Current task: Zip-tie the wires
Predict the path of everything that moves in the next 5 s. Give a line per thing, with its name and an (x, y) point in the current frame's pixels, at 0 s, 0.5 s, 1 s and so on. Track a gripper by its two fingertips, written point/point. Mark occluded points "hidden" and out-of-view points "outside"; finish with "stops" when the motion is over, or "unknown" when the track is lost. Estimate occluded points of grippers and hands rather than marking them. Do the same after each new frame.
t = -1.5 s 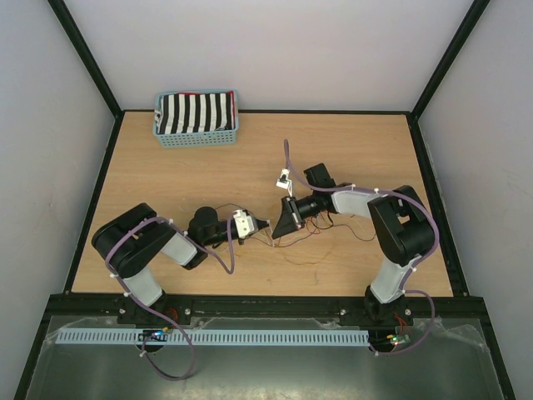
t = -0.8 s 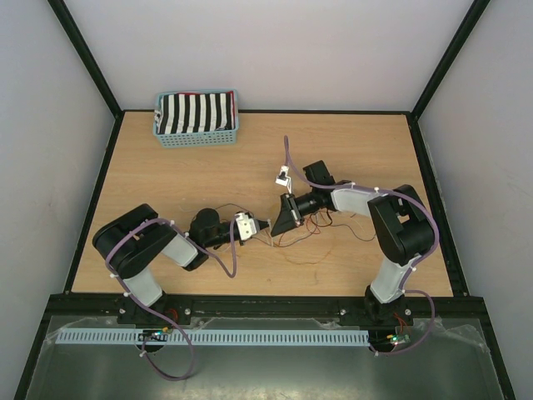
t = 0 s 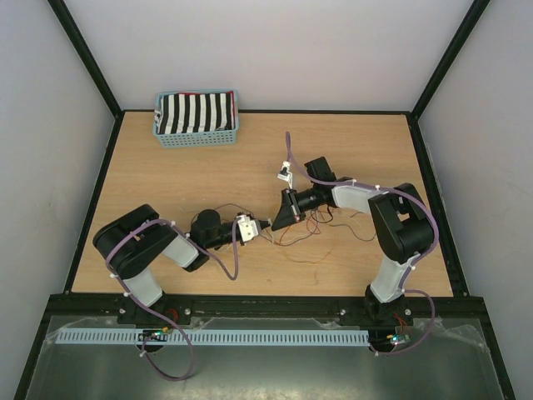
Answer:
robot's right gripper: (272, 228)/(272, 228) (272, 228)/(272, 228) (271, 226)/(271, 226) (271, 225)/(271, 225) (272, 227)/(272, 227) (272, 227)/(273, 227) (273, 224)/(275, 223) (271, 215)/(275, 213) (268, 218)/(271, 217) stops

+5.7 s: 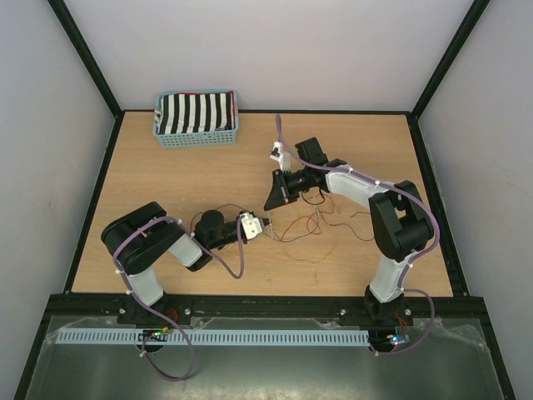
white zip tie: (271, 224) (269, 220) (270, 222) (272, 226) (273, 226) (273, 227) (274, 229) (273, 227) (272, 219) (270, 214) (269, 210)
robot's left gripper: (272, 221)/(272, 222) (272, 221)/(272, 222) (270, 220)/(272, 223) (267, 214)/(274, 231) (266, 210)/(273, 227) (268, 214)/(273, 225) (273, 212)/(277, 223) (276, 220)/(277, 220) stops
robot's right gripper: (265, 207)/(265, 207) (264, 202)/(264, 202) (264, 203)/(264, 203) (266, 207)/(266, 207) (268, 208)/(268, 208) (268, 213)/(268, 213) (268, 214)/(268, 214) (268, 212)/(268, 212) (266, 203)/(266, 203) (264, 193)/(264, 193) (263, 185)/(263, 185)

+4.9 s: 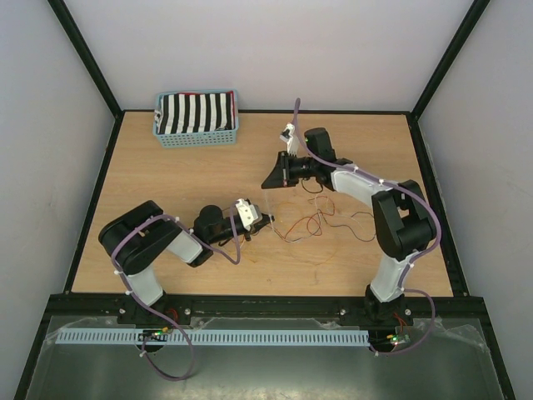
bundle of colored wires: (293, 228) (294, 228) (287, 226) (282, 227) (278, 227) stops
white zip tie: (269, 210) (268, 212) (258, 208) (251, 200) (248, 196) stops
robot's left gripper: (275, 219)/(275, 219) (273, 219)/(274, 220) (264, 215)/(264, 216) (258, 209)/(258, 209) (257, 199)/(257, 199) (255, 204)/(255, 205) (255, 204)/(256, 205) (256, 204)/(256, 204) (256, 205)/(256, 205) (256, 204)/(257, 204) (252, 202)/(253, 202)
robot's right gripper: (263, 185)/(263, 185) (270, 186)/(276, 184) (290, 200)/(299, 192) (288, 212)/(292, 207) (287, 212)/(291, 206) (282, 210)/(285, 204) (274, 220)/(276, 216) (267, 228)/(269, 223) (264, 230)/(265, 225) (265, 227)/(265, 227) (272, 219)/(272, 219)

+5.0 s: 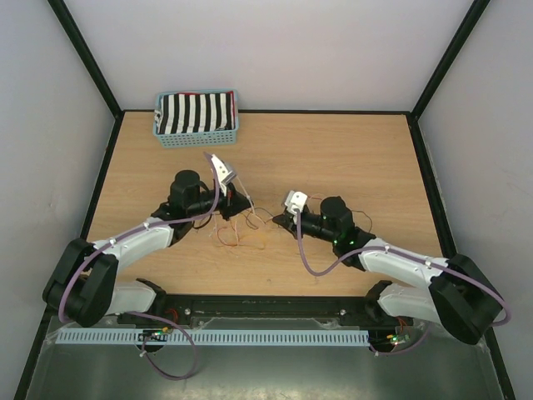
bundle of colored wires: (276, 224) (273, 221) (271, 219) (269, 216) stops
white zip tie: (246, 193) (242, 189) (238, 186) (234, 183) (234, 182) (235, 182) (235, 182) (236, 182) (236, 182) (232, 179) (228, 178)
robot's left gripper: (252, 202)/(253, 202) (249, 199)/(249, 199) (244, 196)/(244, 196) (241, 190)/(241, 191) (241, 189)/(241, 190) (241, 189)/(241, 189) (241, 188)/(241, 188) (242, 188)/(242, 188) (242, 188)/(243, 188) (237, 185)/(238, 186) (232, 182)/(232, 182)
robot's right gripper: (272, 219)/(272, 219) (286, 207)/(286, 207) (295, 208)/(295, 208) (294, 212)/(294, 212) (290, 218)/(298, 208) (283, 224)/(286, 217) (277, 229)/(279, 224) (271, 227)/(274, 220) (266, 221)/(266, 220) (278, 213)/(278, 213) (298, 207)/(298, 207)

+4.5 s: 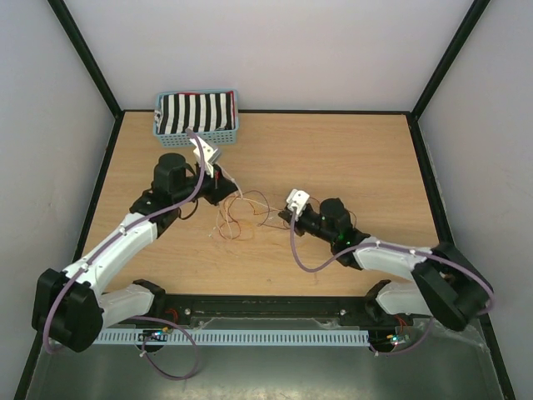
white zip tie: (232, 179) (228, 178) (225, 177) (221, 177) (218, 175) (217, 173) (217, 171) (217, 170) (220, 171) stops
robot's left gripper: (237, 185)/(237, 186) (232, 182)/(232, 182) (228, 182)/(228, 182) (224, 181)/(225, 181) (222, 179)/(222, 180) (220, 177)/(221, 177) (220, 174)/(221, 174) (221, 175)/(222, 176) (227, 179)/(227, 179) (230, 181)/(231, 181) (231, 182)/(232, 182)
robot's right gripper: (279, 213)/(279, 213) (298, 207)/(298, 207) (308, 200)/(308, 200) (319, 193)/(319, 193) (330, 193)/(330, 193) (336, 194)/(336, 194) (319, 197)/(331, 194) (300, 188)/(310, 179) (262, 184)/(268, 171) (242, 205)/(244, 185) (237, 195)/(237, 193)

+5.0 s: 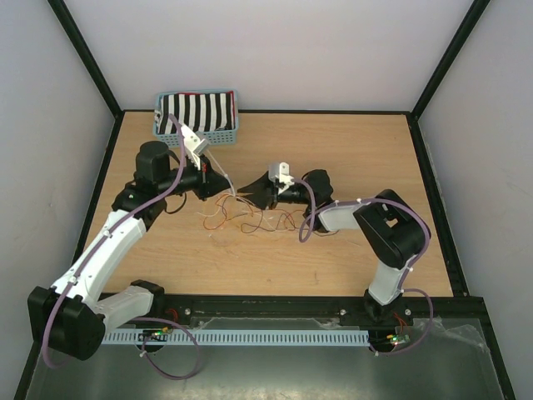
bundle of colored wires: (264, 214) (264, 213) (264, 212) (264, 212) (264, 213) (269, 216) (275, 222) stops
white zip tie: (222, 171) (221, 172) (219, 173) (219, 173) (220, 172) (226, 172) (238, 183) (243, 187) (246, 185) (246, 176) (248, 171)
robot's left gripper: (231, 182)/(232, 182) (228, 181)/(228, 181) (226, 182)/(227, 182) (226, 181)/(226, 182) (226, 181)/(226, 182) (236, 184)/(236, 184) (249, 200)/(249, 200) (252, 201)/(253, 202) (254, 201)/(254, 202) (257, 199)/(257, 199) (259, 200)/(259, 201)
robot's right gripper: (236, 197)/(237, 190) (256, 192)/(256, 192) (274, 187)/(274, 187) (278, 187)/(278, 187) (273, 197)/(280, 184) (257, 176)/(265, 165) (248, 179)/(254, 174) (245, 184)/(248, 182) (244, 186)/(245, 186) (246, 174)/(246, 174) (247, 162)/(247, 162)

